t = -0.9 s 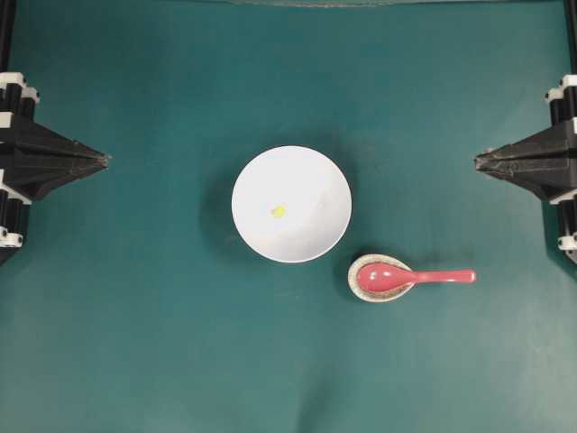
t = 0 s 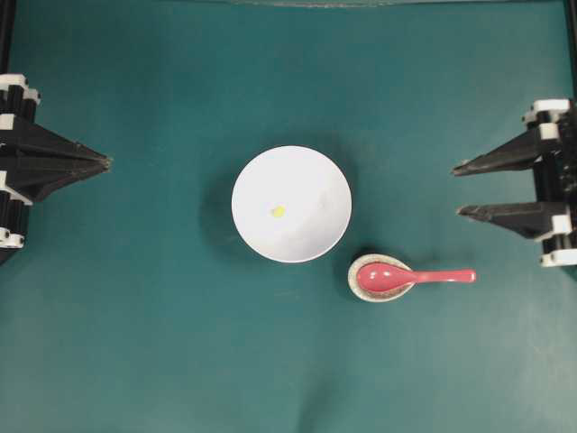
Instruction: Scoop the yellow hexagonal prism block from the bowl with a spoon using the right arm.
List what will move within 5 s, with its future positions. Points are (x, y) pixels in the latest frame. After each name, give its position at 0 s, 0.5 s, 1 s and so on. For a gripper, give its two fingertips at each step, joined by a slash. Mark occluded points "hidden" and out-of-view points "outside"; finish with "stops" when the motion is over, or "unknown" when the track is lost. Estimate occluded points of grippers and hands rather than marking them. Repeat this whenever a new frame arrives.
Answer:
red soup spoon: (408, 277) (408, 277) (408, 277) (408, 277) (408, 277) (408, 277) (402, 270) (394, 256) (372, 224) (340, 197) (326, 199)
right gripper: (453, 171)/(457, 211) (427, 210)/(433, 245) (424, 244)/(431, 278) (419, 260)/(422, 290) (420, 262)/(423, 291) (418, 266)/(421, 289) (413, 260)/(414, 278) (406, 245)/(406, 264) (386, 212)/(386, 231) (352, 183)/(352, 200) (336, 186)/(336, 202)

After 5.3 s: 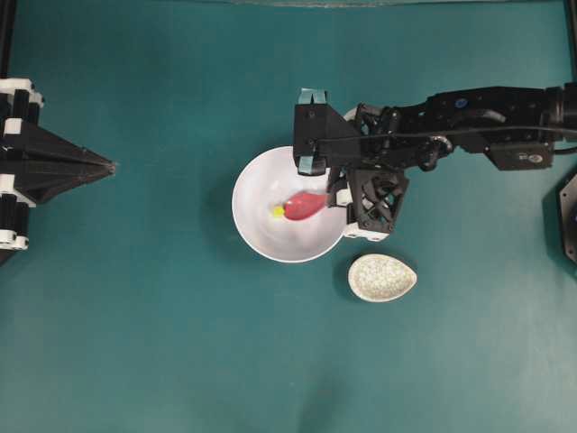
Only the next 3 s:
red soup spoon: (319, 201) (304, 201) (292, 200) (283, 185) (273, 167) (310, 135) (321, 130)
small yellow hexagonal block: (279, 212) (262, 209) (251, 207) (243, 192) (235, 173) (274, 134) (285, 128)
right gripper: (327, 189)/(327, 205) (311, 189)/(311, 205) (299, 189)/(299, 204) (292, 175)/(293, 191) (287, 159)/(288, 175) (329, 127)/(327, 145) (340, 122)/(338, 141)

